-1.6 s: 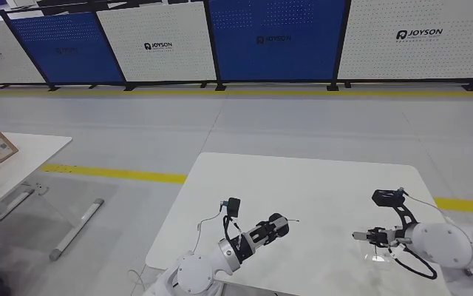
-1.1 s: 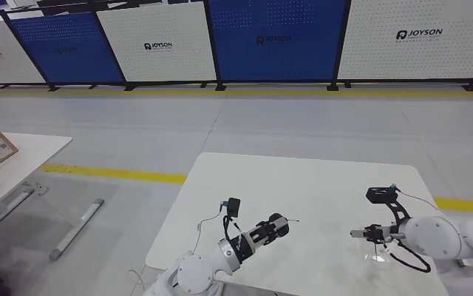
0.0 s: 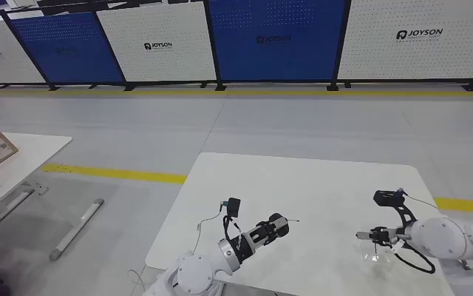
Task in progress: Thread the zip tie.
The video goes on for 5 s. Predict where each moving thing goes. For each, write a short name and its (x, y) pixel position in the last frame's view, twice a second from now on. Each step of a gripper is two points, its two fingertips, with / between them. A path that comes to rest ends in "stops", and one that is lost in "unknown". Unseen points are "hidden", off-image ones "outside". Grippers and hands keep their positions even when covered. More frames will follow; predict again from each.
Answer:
robot's right gripper: (356, 236)/(400, 238) (360, 238)/(406, 239) (365, 240)/(408, 239) (371, 242)/(395, 241) (370, 246)/(386, 244) (371, 250)/(382, 250) (374, 249)/(383, 249) (374, 245)/(382, 246) (372, 246)/(381, 247) (371, 247)/(381, 248) (369, 245)/(378, 246)

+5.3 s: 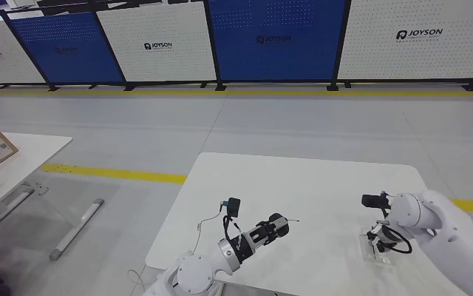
black zip tie: (373, 243) (373, 243) (376, 243) (378, 240) (380, 230) (381, 221) (382, 213) (377, 214) (372, 215) (352, 213) (355, 206)
robot's right gripper: (368, 245)/(378, 246) (368, 244)/(375, 244) (371, 244)/(372, 244) (379, 238)/(379, 238) (379, 235)/(379, 235) (378, 212)/(378, 212) (380, 212)/(380, 212) (370, 210)/(370, 211) (369, 211)/(369, 212) (348, 210)/(348, 210) (342, 208)/(343, 208)

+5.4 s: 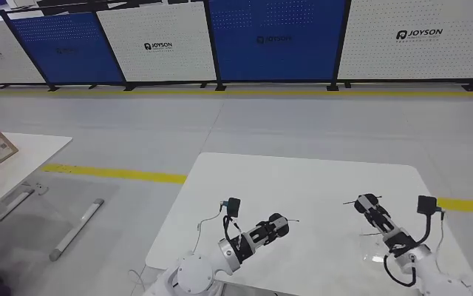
black zip tie: (363, 200) (360, 199) (368, 198) (368, 198) (365, 198) (361, 196) (357, 195) (355, 195) (354, 195) (360, 207) (360, 207)
black zip tie: (282, 220) (282, 220) (282, 220) (296, 228) (305, 235) (305, 235) (305, 235) (310, 240) (309, 240) (307, 229) (308, 232)
robot's left gripper: (287, 217)/(287, 217) (287, 217)/(287, 217) (287, 217)/(287, 217) (311, 233)/(311, 233) (311, 233)/(311, 232) (311, 233)/(311, 232) (311, 233)/(311, 232) (317, 239)/(318, 239) (317, 239)/(318, 239) (316, 228)/(316, 229) (315, 226)/(315, 227)
robot's right gripper: (358, 195)/(358, 196) (352, 196)/(352, 196) (364, 194)/(364, 194) (364, 194)/(364, 194) (356, 190)/(356, 191) (346, 189)/(346, 189) (351, 190)/(351, 190) (351, 190)/(351, 190) (351, 190)/(351, 191) (356, 202)/(356, 203) (356, 202)/(356, 203)

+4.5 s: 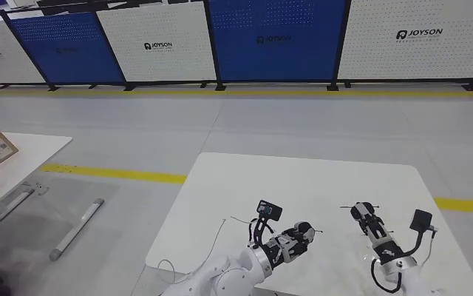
black zip tie: (360, 207) (360, 207) (360, 207) (360, 207) (360, 207) (358, 208) (353, 212) (344, 216) (335, 220) (340, 223) (345, 223)
robot's left gripper: (316, 228)/(316, 229) (315, 226)/(315, 227) (314, 228)/(315, 229) (322, 238)/(323, 238) (320, 231)/(321, 231) stops
robot's right gripper: (356, 202)/(356, 203) (356, 202)/(356, 203) (356, 202)/(356, 203) (356, 202)/(356, 203) (356, 202)/(356, 203) (356, 202)/(356, 203) (346, 210)/(346, 210) (341, 213)/(341, 213) (330, 216)/(331, 216) (338, 219)/(338, 219) (339, 219)/(339, 219)

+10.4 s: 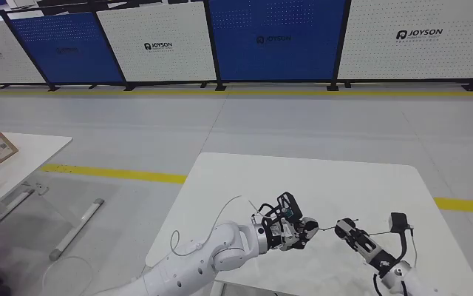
robot's left gripper: (321, 228)/(322, 229) (321, 228)/(322, 229) (321, 228)/(322, 229) (321, 228)/(322, 229) (321, 228)/(322, 229) (321, 228)/(322, 229) (321, 228)/(322, 229) (321, 228)/(322, 229) (321, 228)/(322, 229) (322, 229)/(322, 229) (314, 217)/(324, 233)

